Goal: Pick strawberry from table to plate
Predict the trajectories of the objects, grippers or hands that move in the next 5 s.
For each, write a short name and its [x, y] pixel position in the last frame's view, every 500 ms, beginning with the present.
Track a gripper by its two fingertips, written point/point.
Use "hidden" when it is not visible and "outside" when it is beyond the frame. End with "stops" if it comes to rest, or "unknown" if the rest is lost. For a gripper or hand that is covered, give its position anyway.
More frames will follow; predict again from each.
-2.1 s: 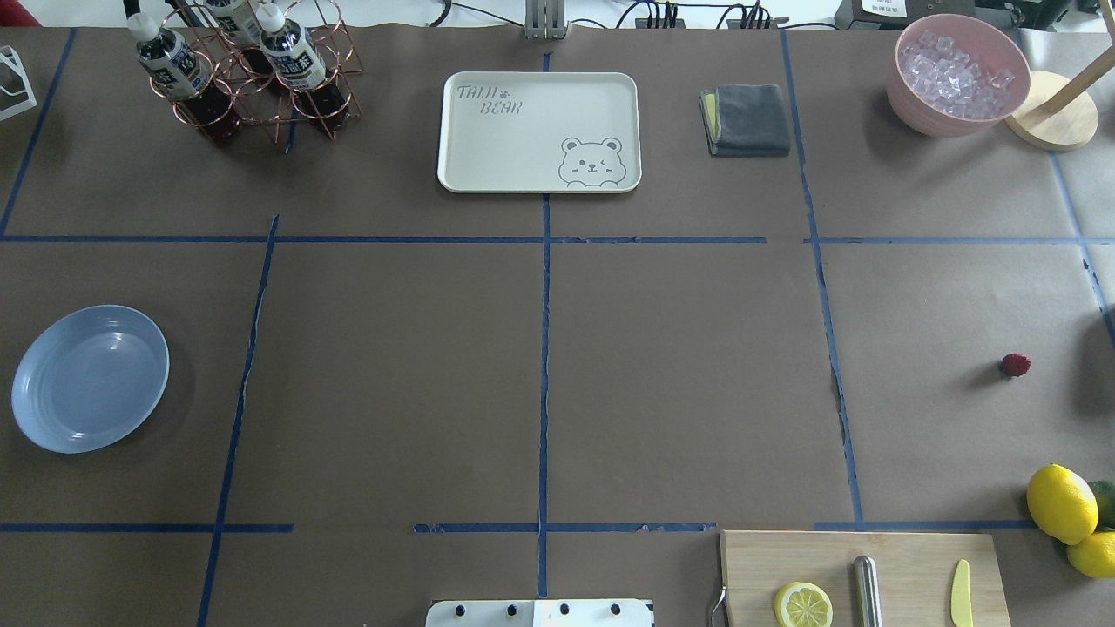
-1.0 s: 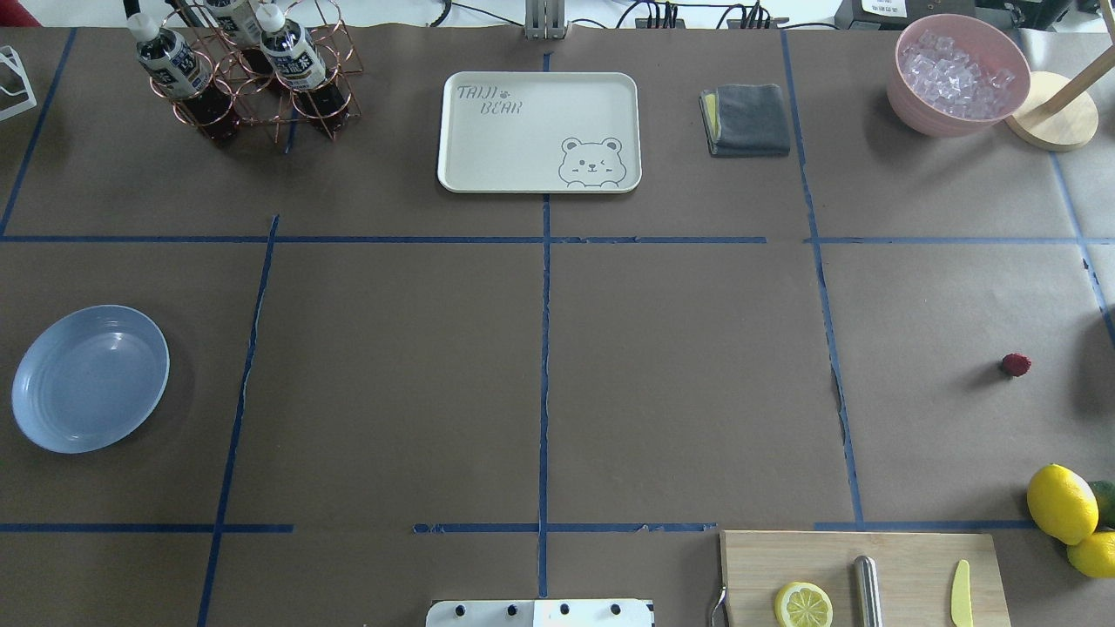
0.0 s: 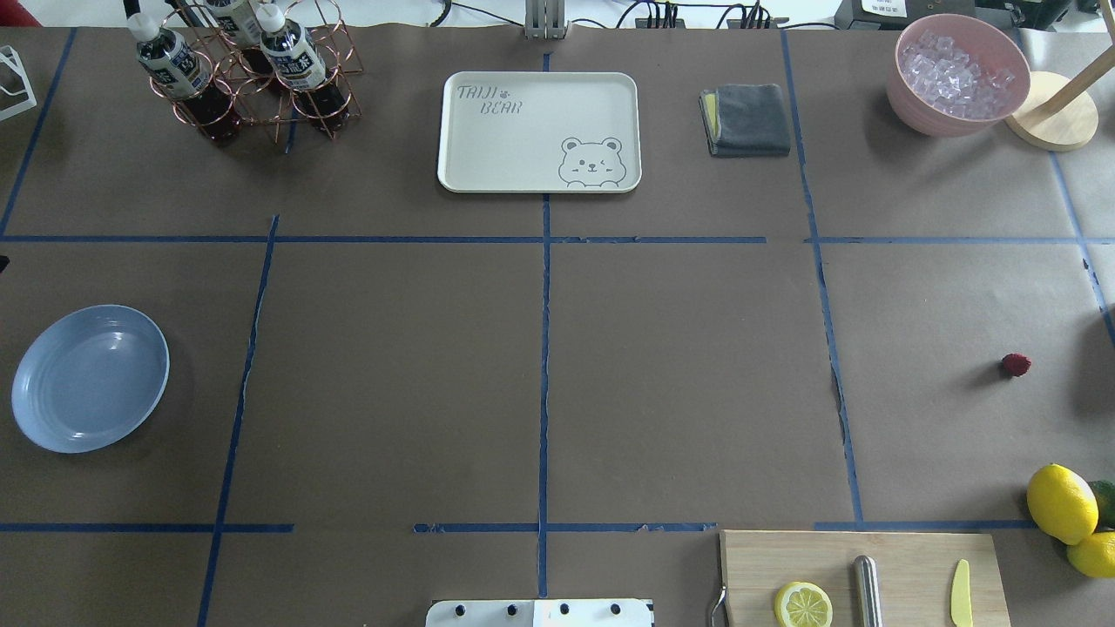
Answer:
blue plate: [91, 378] [91, 378] [91, 378] [105, 372] [194, 342] [382, 310] [507, 346] [543, 370] stops
robot's left gripper: outside/[11, 263] [23, 294]/[53, 311] [38, 336]/[62, 346] [56, 348]/[58, 349] [122, 306]/[124, 306] [323, 284]/[325, 284] [458, 328]/[461, 328] [478, 347]/[486, 348] [415, 308]/[468, 321] [237, 236]/[296, 253] outside/[55, 201]
robot's right gripper: outside outside outside outside outside outside outside [1113, 250]/outside [1102, 233]/outside [1037, 219]/[1089, 192] [1023, 223]/[1074, 196]

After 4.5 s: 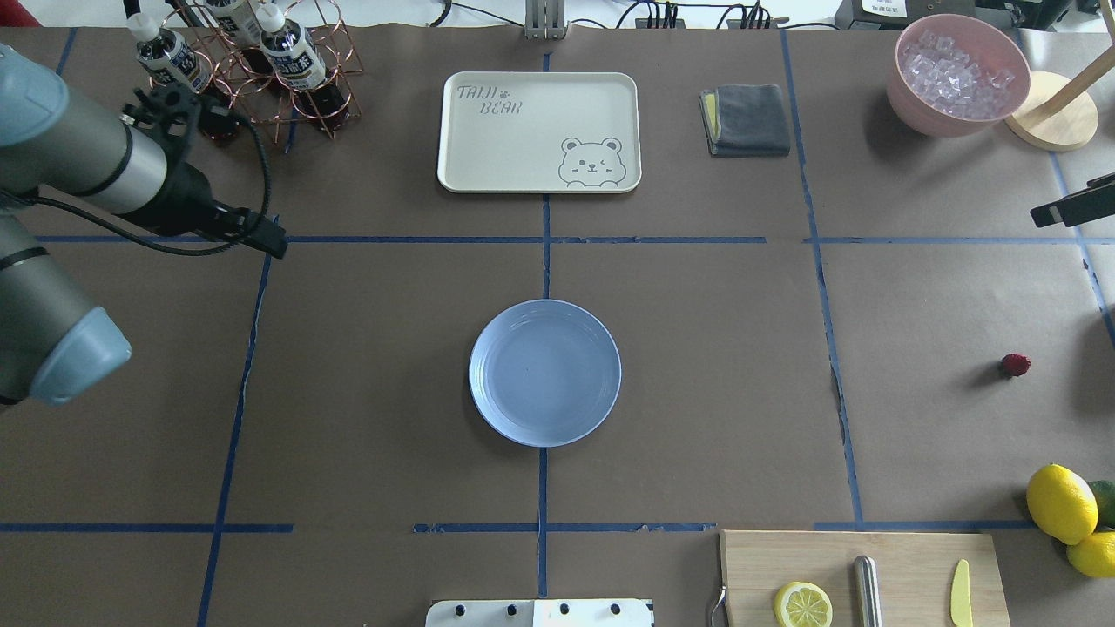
red strawberry: [1014, 366] [1014, 366] [1014, 366] [1014, 366] [1014, 366] [1014, 366] [1014, 366] [982, 344] [831, 294] hidden hidden
robot's left gripper: [224, 234]/[284, 250] outside/[40, 201] outside outside outside outside outside outside outside outside outside
robot's right gripper: [1035, 219]/[1087, 193] [1023, 223]/[1074, 197] [1022, 224]/[1074, 198] [1030, 236]/[1082, 211] [1008, 310]/[1061, 290] [992, 357]/[1041, 337] [995, 374]/[1033, 357] [972, 353]/[990, 345] [800, 300]/[820, 295] [592, 327]/[617, 325] [532, 363]/[556, 361]

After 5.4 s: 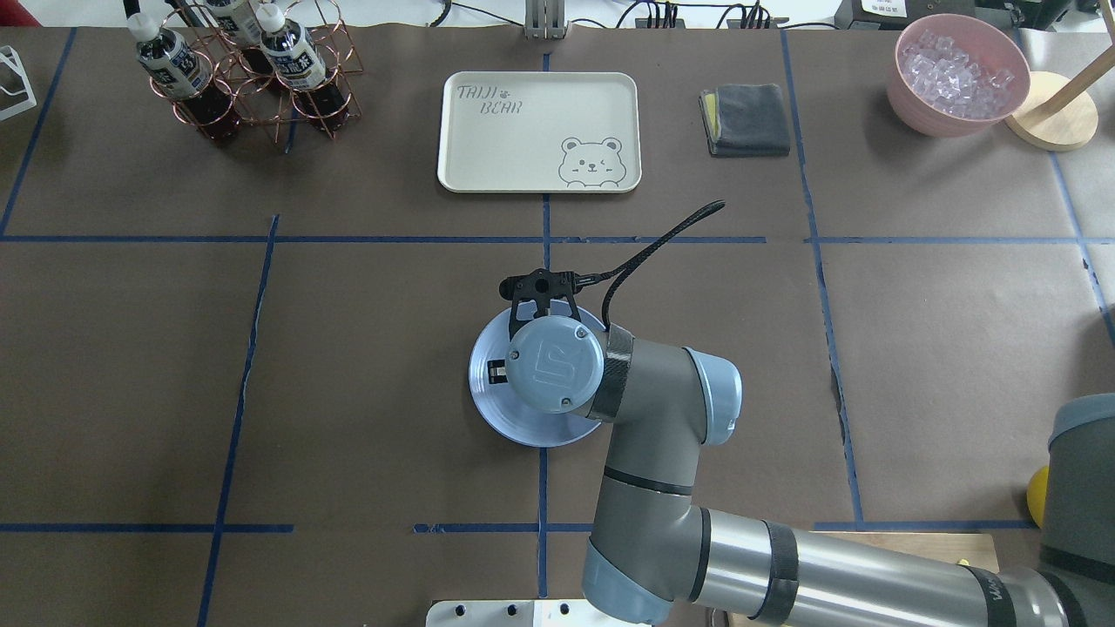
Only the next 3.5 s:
robot's right gripper: [531, 370]/[555, 368] [509, 347]/[575, 343] [657, 256]/[723, 244] [944, 214]/[1004, 186] outside outside outside outside

